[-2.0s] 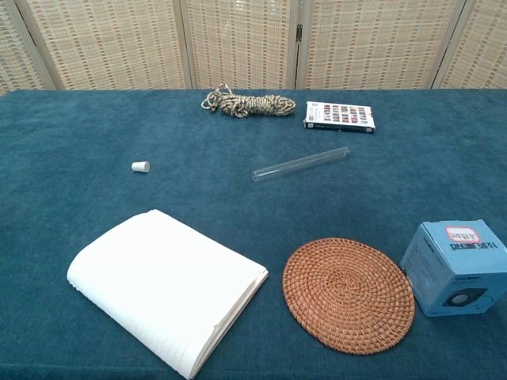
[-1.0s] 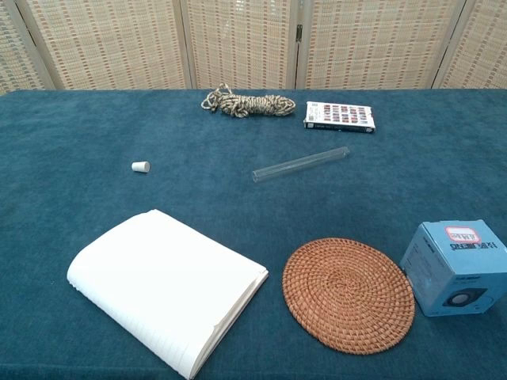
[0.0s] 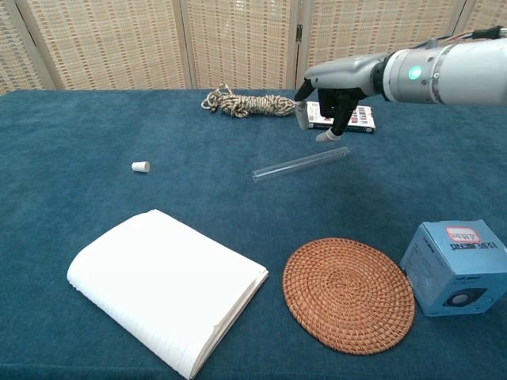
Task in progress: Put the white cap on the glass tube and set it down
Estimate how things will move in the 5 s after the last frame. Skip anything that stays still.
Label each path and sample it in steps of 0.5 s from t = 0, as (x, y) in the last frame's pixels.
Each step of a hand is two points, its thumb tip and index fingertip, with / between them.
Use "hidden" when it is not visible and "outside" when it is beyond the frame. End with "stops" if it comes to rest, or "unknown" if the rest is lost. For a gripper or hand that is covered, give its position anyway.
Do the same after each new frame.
clear glass test tube: (301, 164) (301, 164) (301, 164) (301, 164) (301, 164) (299, 160) (300, 144) (325, 105) (405, 83) (435, 86) (438, 94)
left robot hand: outside outside outside outside outside outside outside outside (82, 127)/(120, 115) (115, 149)/(150, 141) (129, 166)/(158, 163)
right robot hand: (318, 139)/(305, 128) (303, 158)/(292, 147) (303, 165)/(292, 156) (301, 171)/(290, 161) (299, 171)/(289, 162) (297, 166)/(290, 160) (298, 150)/(292, 142) (325, 112)/(317, 103) (403, 90)/(393, 80) (431, 93)/(422, 84) (435, 101)/(425, 92)

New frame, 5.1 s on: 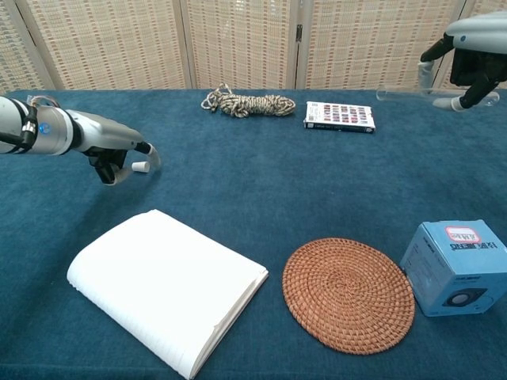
clear glass test tube: (438, 96) (439, 96) (436, 97) (437, 96) (441, 96) (445, 98) (445, 100) (445, 101) (445, 103) (447, 104) (448, 106)
white stopper cap: (141, 167) (135, 166) (125, 165) stops
left robot hand: (130, 169)/(158, 167) (119, 167)/(145, 163) (101, 162)/(128, 158) (96, 157)/(123, 151) (118, 146)/(138, 129) (118, 151)/(133, 127) (115, 157)/(124, 139) (118, 161)/(125, 143) (117, 162)/(127, 145) (118, 165)/(128, 152) (119, 165)/(128, 157)
right robot hand: (435, 103)/(425, 93) (436, 104)/(427, 94) (433, 104)/(424, 96) (433, 103)/(425, 95) (437, 103)/(429, 93) (441, 104)/(431, 95) (441, 106)/(432, 97) (441, 108)/(431, 99) (441, 110)/(432, 101) stops

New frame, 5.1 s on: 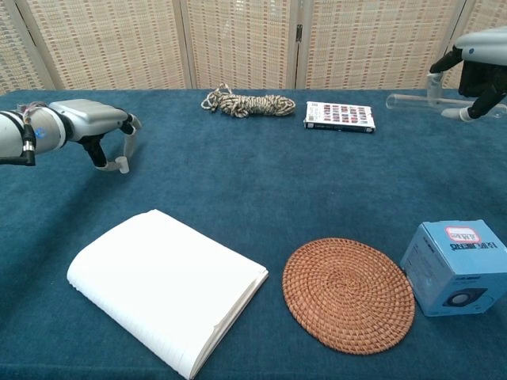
clear glass test tube: (448, 106) (448, 106) (447, 106) (433, 99) (375, 103) (306, 99) (280, 97) stops
white stopper cap: (122, 165) (122, 165) (122, 160) (127, 137) (144, 91) (184, 47) (215, 33) (227, 35) (234, 40) (237, 44) (236, 51)
left robot hand: (120, 165)/(128, 158) (120, 165)/(126, 157) (120, 161)/(125, 154) (124, 139)/(129, 130) (140, 91)/(144, 82) (178, 47)/(182, 36) (209, 34)/(212, 21) (221, 37)/(225, 23) (228, 41)/(232, 28) (231, 47)/(236, 33) (228, 54)/(237, 33)
right robot hand: (444, 113)/(433, 104) (443, 113)/(434, 104) (442, 112)/(433, 104) (430, 106)/(422, 96) (371, 108)/(366, 98) (306, 107)/(301, 98) (280, 104)/(276, 95) (276, 102)/(272, 93) (274, 100)/(271, 91) (271, 99)/(268, 91) (269, 99)/(266, 91)

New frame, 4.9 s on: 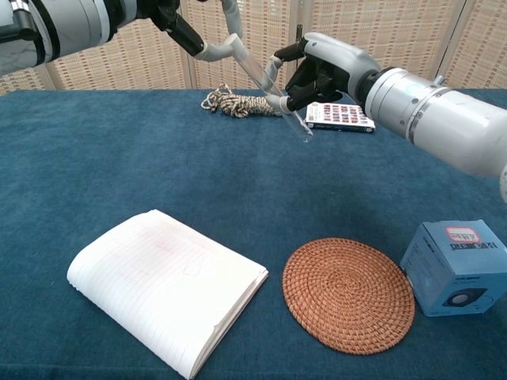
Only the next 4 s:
clear glass test tube: (274, 96) (295, 102) (333, 126) (344, 161) (340, 176) (338, 181) stops
white stopper cap: (237, 47) (243, 70) (274, 117) (285, 158) (281, 181) stops
left robot hand: (231, 50)/(237, 36) (212, 72)/(230, 27) (177, 93)/(195, 50) (161, 109)/(179, 66) (156, 113)/(173, 70) (130, 106)/(147, 63) outside outside outside
right robot hand: (268, 98)/(265, 89) (284, 106)/(282, 98) (321, 133)/(318, 125) (331, 168)/(328, 159) (326, 186)/(325, 174) (336, 172)/(329, 155) outside outside outside

